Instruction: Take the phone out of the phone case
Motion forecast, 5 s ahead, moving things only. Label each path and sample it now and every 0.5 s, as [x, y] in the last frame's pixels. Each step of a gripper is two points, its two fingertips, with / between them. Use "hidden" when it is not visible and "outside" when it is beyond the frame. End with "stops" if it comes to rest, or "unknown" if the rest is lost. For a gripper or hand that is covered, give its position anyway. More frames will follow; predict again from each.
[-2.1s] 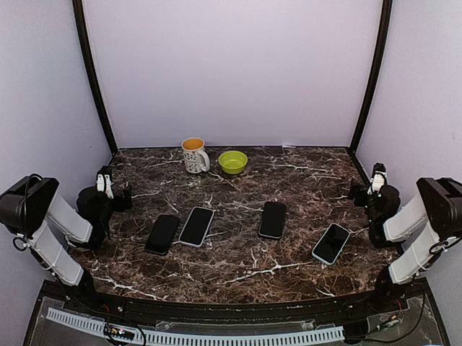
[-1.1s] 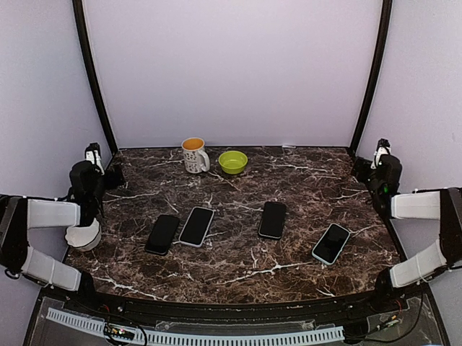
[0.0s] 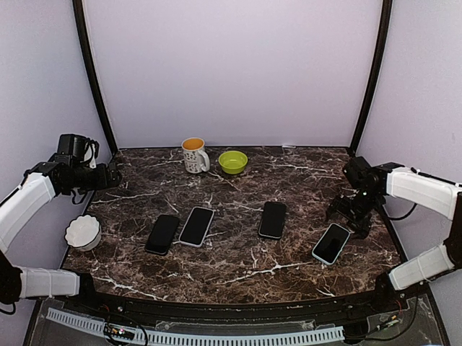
black smartphone: [331, 244] [331, 244] [331, 244] [324, 239] [282, 207] [231, 205] [213, 203] [207, 200] [201, 184] [201, 165] [206, 163]
light blue phone case: [331, 244] [331, 244] [331, 244] [324, 239] [282, 207] [231, 205] [213, 203] [207, 200] [201, 184] [201, 165] [206, 163]
robot's left gripper: [96, 183]/[120, 176] [96, 185]/[120, 180] [97, 185]/[121, 181] [99, 186]/[123, 181] [109, 179]/[130, 175] [152, 181]/[165, 181] [185, 187]/[194, 186] [201, 191]/[202, 191] [189, 175]/[191, 175] [185, 155]/[187, 156] [189, 148]/[189, 149]
robot's right gripper: [328, 220]/[352, 237] [318, 235]/[343, 250] [319, 242]/[342, 253] [312, 237]/[334, 242] [271, 213]/[294, 210] [228, 217]/[248, 202] [210, 213]/[229, 194] [209, 217]/[226, 196] [207, 197]/[233, 175] [235, 173]/[261, 162] [246, 185]/[263, 162]

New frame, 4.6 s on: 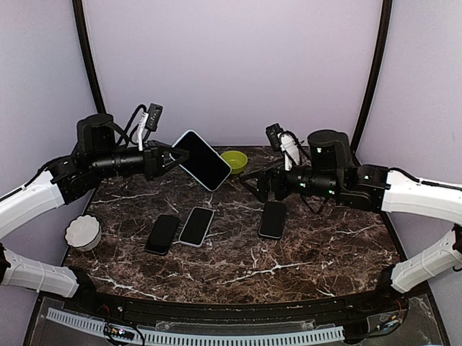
black smartphone: [201, 160] [208, 165] [209, 183] [205, 177] [201, 176] [204, 181] [231, 196] [234, 216] [231, 216] [231, 219] [230, 223]
light blue phone case: [201, 160] [208, 164] [210, 182] [206, 175] [201, 175] [204, 179] [231, 194] [234, 214] [231, 215] [231, 218] [230, 222]
robot's left gripper: [187, 154]/[188, 154] [191, 149]/[191, 152] [192, 177]/[191, 180] [186, 172]/[185, 175] [179, 164]/[178, 168] [180, 156]/[174, 186] [177, 172]/[172, 205] [192, 193]/[185, 223] [196, 207]/[189, 230] [200, 218]/[195, 235] [201, 222]/[197, 234]
robot's right gripper: [240, 180]/[264, 168] [248, 197]/[262, 169] [246, 215]/[252, 178] [223, 202]/[226, 179] [217, 192]/[218, 180] [216, 190]/[217, 186] [246, 200]/[247, 195] [254, 221]/[253, 216] [251, 217]/[250, 212] [250, 218]/[249, 213] [249, 222]/[248, 217]

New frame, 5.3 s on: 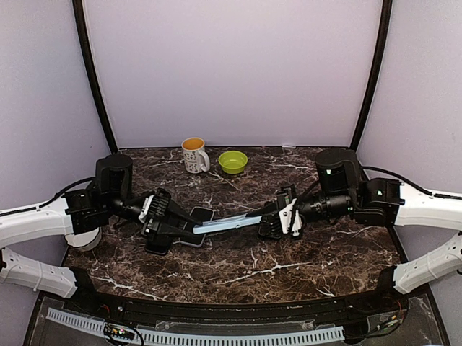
black smartphone: [230, 225] [231, 230] [233, 233] [233, 237] [233, 241] [231, 244] [233, 238] [239, 212] [245, 187] [246, 193] [236, 217]
light blue phone case: [230, 223] [231, 228] [233, 232] [233, 236] [233, 240] [231, 243] [233, 236] [239, 210] [246, 184] [247, 191] [236, 215]
robot's left gripper: [202, 225]/[198, 236] [202, 231]/[199, 241] [203, 239]/[199, 247] [204, 244]/[201, 253] [204, 249]/[201, 256] [201, 251]/[198, 258] [200, 239]/[188, 267] [190, 217]/[183, 248] [191, 210]/[187, 240] [187, 206]/[184, 234] [185, 218]/[180, 241]
robot's right gripper: [249, 223]/[248, 218] [249, 227]/[248, 222] [249, 232]/[247, 227] [249, 236]/[247, 231] [249, 239]/[247, 235] [246, 242]/[244, 238] [247, 251]/[245, 248] [250, 243]/[249, 239] [257, 201]/[259, 196] [260, 203]/[261, 198] [251, 223]/[250, 218]

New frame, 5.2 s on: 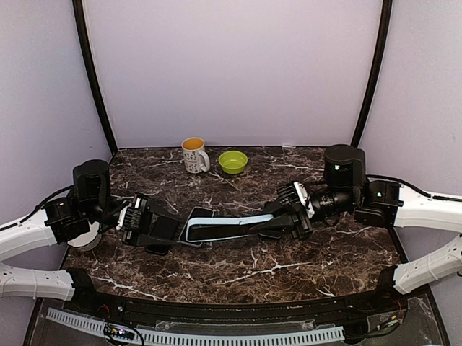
black smartphone: [230, 229] [225, 227] [222, 226] [220, 226] [219, 229] [219, 234] [218, 242] [218, 252] [226, 260] [232, 237] [231, 219]
light blue phone case: [230, 226] [225, 224] [222, 223] [219, 223] [218, 226] [219, 231] [218, 240] [217, 250] [225, 258] [231, 235] [231, 217]
robot's left gripper: [184, 222]/[179, 243] [182, 228]/[176, 245] [184, 229]/[176, 250] [184, 227]/[178, 244] [185, 230]/[181, 243] [185, 239]/[182, 248] [183, 251]/[178, 260] [180, 260]/[175, 267] [186, 247]/[171, 271] [187, 214]/[182, 242] [188, 203]/[186, 231]
robot's right gripper: [250, 229]/[249, 224] [246, 226]/[244, 221] [243, 223]/[241, 218] [238, 225]/[236, 220] [237, 227]/[235, 222] [238, 233]/[236, 228] [237, 243]/[234, 238] [237, 253]/[234, 248] [244, 265]/[241, 261] [252, 238]/[251, 233] [251, 222]/[250, 218]

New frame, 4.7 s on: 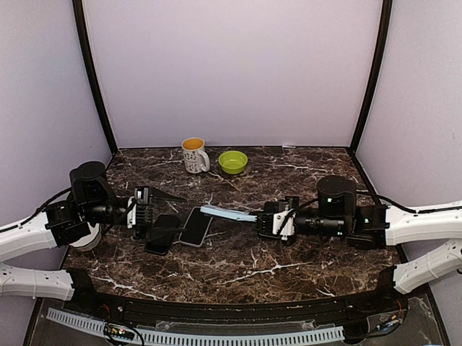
black smartphone: [232, 216] [231, 222] [226, 228] [223, 234] [224, 244] [223, 245] [227, 228] [228, 217] [225, 218] [221, 219] [213, 220]
light blue phone case: [231, 214] [230, 221] [225, 226] [223, 232] [223, 242] [223, 243] [227, 227] [227, 215] [224, 216] [220, 217] [212, 217]
robot's left gripper: [186, 201]/[185, 229] [190, 210]/[187, 237] [193, 213]/[189, 240] [193, 216]/[190, 241] [193, 226]/[188, 249] [193, 226]/[188, 249] [186, 213]/[184, 238] [186, 213]/[183, 235] [187, 215]/[185, 236] [189, 215]/[185, 238] [188, 214]/[187, 232]
robot's right gripper: [251, 220]/[251, 215] [247, 223]/[247, 219] [241, 227]/[240, 223] [239, 232]/[238, 228] [238, 242]/[237, 237] [240, 246]/[238, 242] [248, 231]/[248, 227] [247, 217]/[247, 212] [244, 221]/[244, 216] [241, 223]/[241, 218] [228, 225]/[228, 220]

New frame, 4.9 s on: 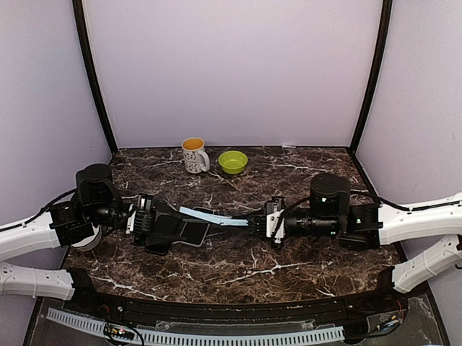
black smartphone: [215, 220] [206, 218] [203, 216] [205, 217] [206, 224] [206, 229] stops
light blue phone case: [214, 218] [206, 216] [202, 213] [205, 215] [206, 222] [206, 227] stops
robot's left gripper: [188, 216]/[186, 236] [188, 209]/[188, 218] [188, 214]/[188, 218] [189, 215]/[189, 218] [190, 222]/[190, 225] [191, 226]/[190, 229] stops
robot's right gripper: [233, 225]/[233, 220] [221, 223]/[221, 218] [220, 226]/[221, 217] [218, 235]/[230, 189] [190, 192]/[209, 154] [182, 223]/[195, 194] [176, 221]/[188, 200] [179, 221]/[188, 206] [183, 221]/[188, 211] [187, 222]/[192, 213] [189, 223]/[191, 218]

